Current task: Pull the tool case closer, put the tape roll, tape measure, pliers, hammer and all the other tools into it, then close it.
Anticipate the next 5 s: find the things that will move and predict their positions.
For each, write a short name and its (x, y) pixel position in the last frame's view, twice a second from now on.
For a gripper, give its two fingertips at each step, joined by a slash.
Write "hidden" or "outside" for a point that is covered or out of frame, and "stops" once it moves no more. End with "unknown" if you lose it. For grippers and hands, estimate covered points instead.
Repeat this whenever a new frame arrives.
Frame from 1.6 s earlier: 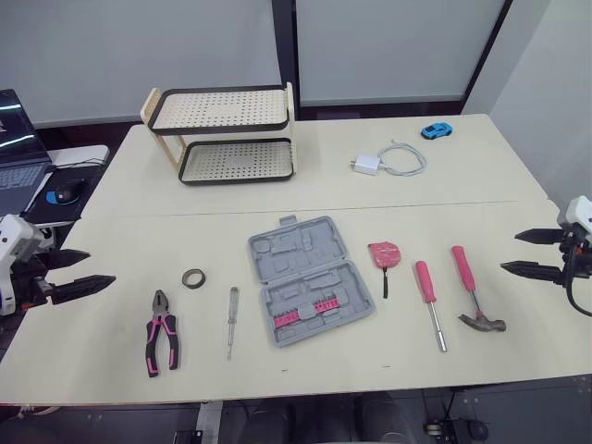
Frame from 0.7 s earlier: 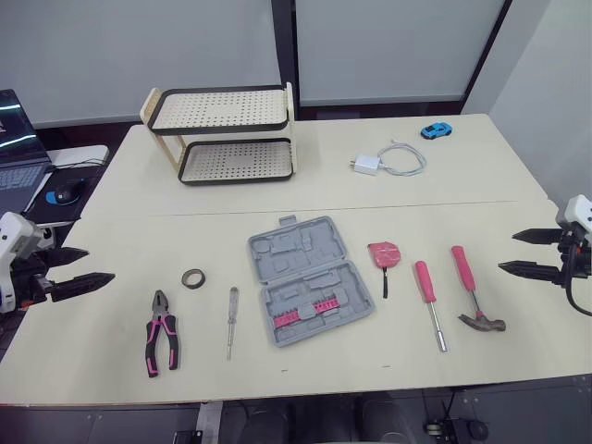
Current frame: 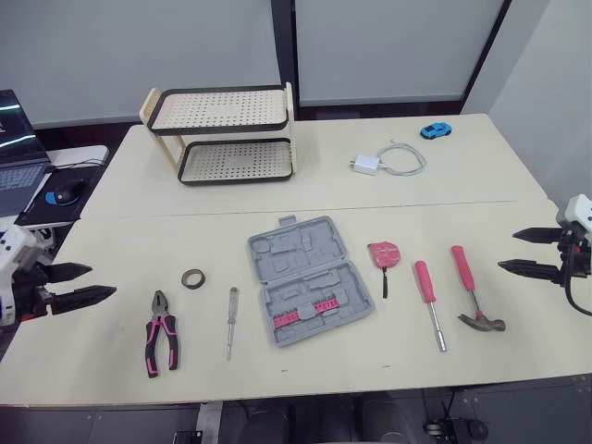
gray plastic tool case: (310, 280) (310, 280) (310, 280) (310, 280) (310, 280) (310, 280) (310, 280) (312, 279) (315, 282) (318, 295) (321, 307)
left gripper: (92, 268)/(117, 289) (133, 276)/(150, 290) (173, 284)/(183, 292) (214, 291)/(216, 294) (250, 287)/(253, 290) (258, 283)/(261, 286) (265, 280)/(267, 282) (268, 279)/(269, 281) (270, 283)/(272, 285) (272, 292)/(274, 295) (274, 302)/(276, 305)
right gripper: (512, 235)/(498, 264) (471, 239)/(460, 259) (429, 243)/(423, 254) (388, 247)/(386, 250) (366, 254)/(364, 257) (360, 250)/(358, 253) (353, 252)/(351, 255) (349, 255)/(348, 258) (353, 264)/(351, 267) (359, 279)/(357, 282) (364, 294)/(363, 296)

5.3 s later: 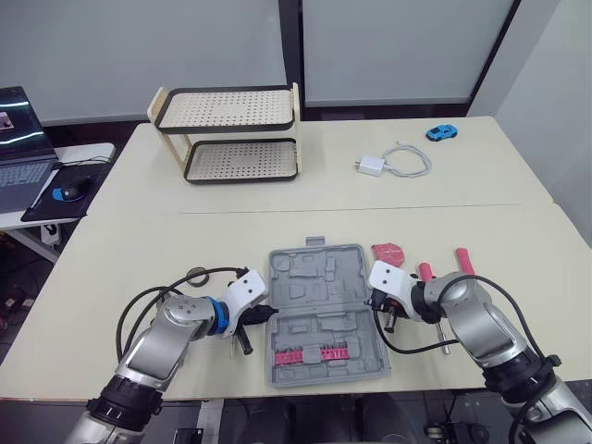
gray plastic tool case: (325, 314) (327, 325) (327, 337) (327, 345) (327, 349) (327, 353) stops
left gripper: (277, 309)/(278, 312) (278, 317)/(280, 320) (278, 328)/(280, 331) (278, 336)/(280, 338) (278, 340)/(279, 342) (274, 342)/(277, 344) (262, 331)/(265, 334) (136, 254)/(162, 267) (52, 302)/(92, 302) (58, 285)/(87, 296) (59, 287)/(84, 304)
right gripper: (367, 301)/(365, 303) (372, 313)/(370, 315) (374, 324)/(372, 327) (374, 332)/(373, 334) (375, 337)/(373, 340) (378, 340)/(376, 343) (395, 329)/(393, 332) (490, 242)/(468, 263) (560, 271)/(522, 282) (548, 265)/(530, 289) (545, 265)/(533, 294)

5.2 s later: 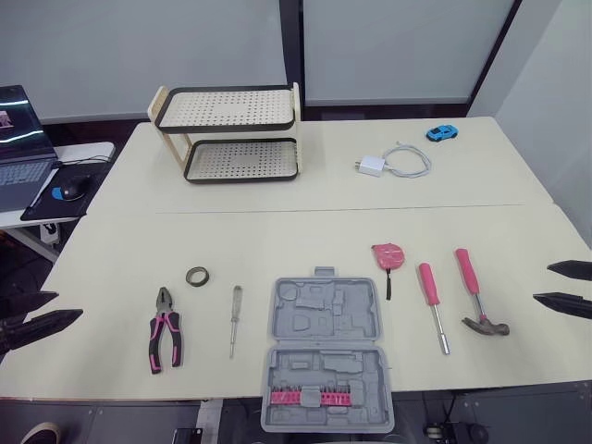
black tape roll: (195, 277) (195, 277) (195, 277) (195, 277) (195, 277) (195, 277) (194, 277) (193, 279) (208, 279) (249, 282) (285, 292)
left gripper: (58, 294)/(83, 311) (64, 307)/(95, 319) (70, 320)/(107, 327) (91, 314)/(127, 323) (162, 275)/(176, 292) (185, 279)/(192, 290) (195, 277)/(200, 287) (198, 280)/(201, 284) (213, 281)/(216, 286) (254, 286)/(255, 291) (290, 295)/(291, 299)
right gripper: (547, 267)/(533, 296) (468, 256)/(457, 291) (389, 244)/(382, 287) (340, 238)/(334, 286) (338, 237)/(332, 287) (337, 240)/(330, 290) (334, 243)/(328, 293) (336, 244)/(329, 294) (339, 257)/(334, 308) (350, 269)/(343, 319) (357, 270)/(346, 319)

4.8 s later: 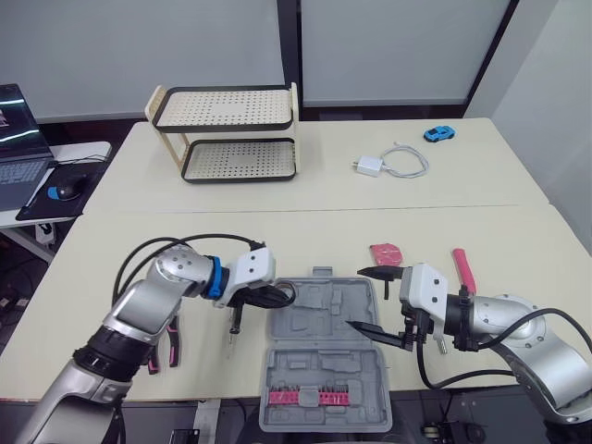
left gripper: (289, 297)/(290, 302) (291, 292)/(293, 296) (291, 291)/(293, 296) (291, 294)/(293, 299) (293, 293)/(295, 298) (293, 287)/(295, 294) (292, 277)/(296, 288) (290, 266)/(297, 281) (290, 273)/(296, 284) (293, 279)/(297, 288) (298, 286)/(302, 293)

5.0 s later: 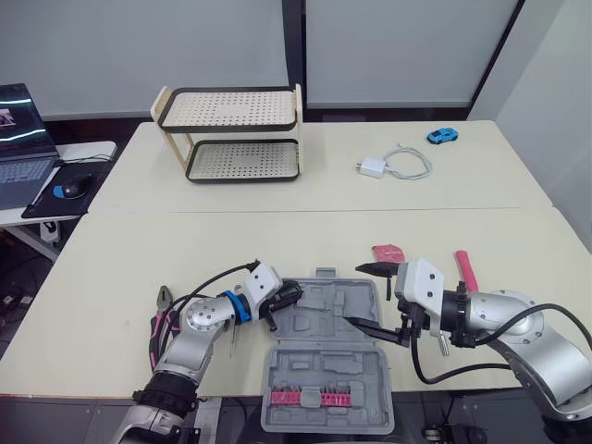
left gripper: (298, 286)/(302, 293) (288, 281)/(294, 290) (233, 260)/(247, 278) (147, 279)/(168, 294) (62, 299)/(89, 310) (100, 275)/(125, 294) (240, 247)/(254, 285) (301, 242)/(313, 287) (320, 242)/(332, 289) (328, 242)/(339, 289) (332, 239)/(343, 286)
right gripper: (355, 268)/(342, 317) (365, 263)/(352, 311) (413, 256)/(397, 297) (477, 261)/(461, 295) (540, 267)/(524, 294) (520, 272)/(503, 300) (455, 266)/(431, 290) (416, 266)/(394, 282) (397, 272)/(382, 280) (389, 275)/(378, 280) (388, 275)/(383, 278)

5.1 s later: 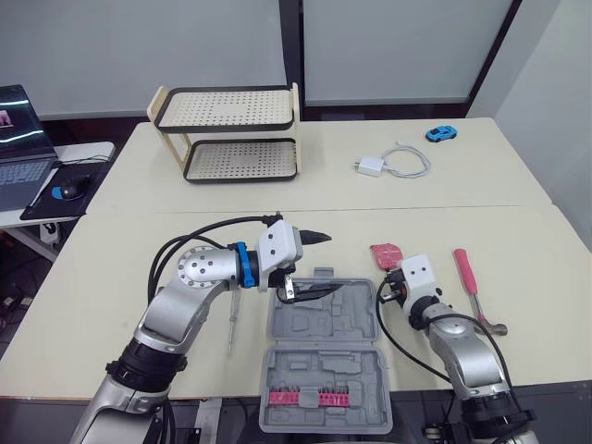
pink tape measure: (387, 256) (393, 278) (398, 312) (401, 333) (405, 354) (406, 357) (408, 359) stops
left gripper: (332, 238)/(343, 285) (332, 256)/(341, 304) (334, 278)/(340, 330) (334, 298)/(338, 353) (335, 318)/(335, 376) (334, 320)/(335, 378) (334, 322)/(334, 380) (334, 323)/(334, 382) (337, 325)/(336, 385) (343, 329)/(340, 393) (344, 331)/(341, 396)
right gripper: (388, 275)/(385, 277) (400, 298)/(396, 300) (402, 331)/(398, 333) (409, 353)/(404, 355) (415, 375)/(411, 377) (419, 375)/(410, 382) (423, 375)/(409, 386) (429, 368)/(415, 388) (441, 336)/(445, 383) (421, 332)/(437, 383) (405, 331)/(425, 379)

